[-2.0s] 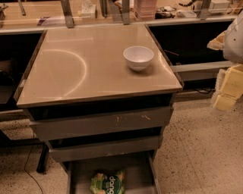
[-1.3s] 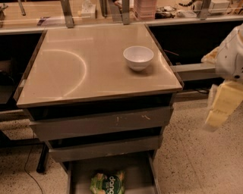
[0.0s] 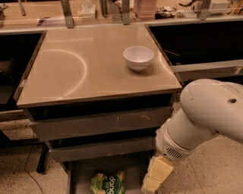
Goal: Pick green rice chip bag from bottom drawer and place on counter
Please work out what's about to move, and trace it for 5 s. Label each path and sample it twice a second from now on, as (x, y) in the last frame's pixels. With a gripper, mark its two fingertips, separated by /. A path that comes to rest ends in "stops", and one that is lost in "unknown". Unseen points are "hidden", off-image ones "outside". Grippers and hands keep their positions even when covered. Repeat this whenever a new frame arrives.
robot gripper: (147, 192)/(156, 132) (132, 192)/(144, 144) (119, 192)/(133, 153) (116, 192)/(129, 157) (109, 192)/(121, 164) (107, 192)/(117, 164) (106, 192)/(116, 164) (105, 192)/(114, 164) (105, 192)/(113, 166) (106, 192)/(113, 170) (107, 192)/(114, 173)

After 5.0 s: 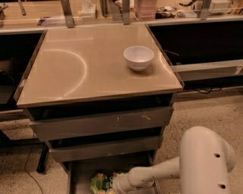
robot gripper: (107, 192)/(114, 173) (106, 192)/(114, 172) (104, 192)/(112, 170) (103, 192)/(112, 169) (102, 192)/(112, 167) (100, 192)/(111, 170) (101, 192)/(112, 171) (101, 192)/(111, 175) (100, 192)/(108, 180) (99, 192)/(106, 184) (99, 192)/(104, 187)

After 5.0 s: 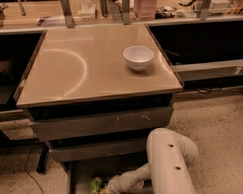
green rice chip bag: (106, 189) (111, 188) (118, 187) (120, 186) (117, 185) (115, 183) (115, 182) (107, 175) (99, 169) (90, 162) (84, 154)
robot gripper: (99, 192)/(104, 187) (105, 190)/(110, 184) (111, 189)/(116, 183) (114, 190)/(118, 183) (110, 191)/(115, 182) (108, 189)/(114, 179) (107, 188)/(114, 178) (100, 183)/(106, 171) (93, 177)/(99, 163) (85, 171)/(90, 155) (79, 163)/(84, 146)

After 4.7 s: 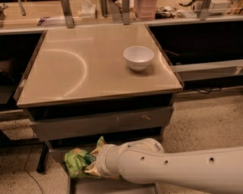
green rice chip bag: (90, 162) (81, 150) (72, 134) (64, 116) (63, 106) (68, 87) (73, 74) (74, 67) (72, 65) (71, 66) (71, 67)
robot gripper: (85, 171)/(90, 155) (76, 160)/(81, 142) (67, 144)/(72, 125) (59, 127)/(63, 106) (58, 117)/(62, 95) (63, 97)/(66, 77) (66, 83)/(70, 64) (68, 74)/(72, 56) (66, 71)/(69, 55) (65, 72)/(68, 55) (65, 73)/(68, 55)

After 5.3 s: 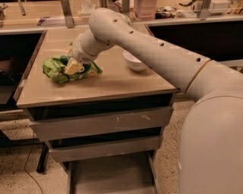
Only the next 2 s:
robot gripper: (65, 73)/(68, 55) (64, 73)/(67, 53) (67, 81)/(68, 47) (69, 84)/(68, 36) (66, 69)/(63, 20)

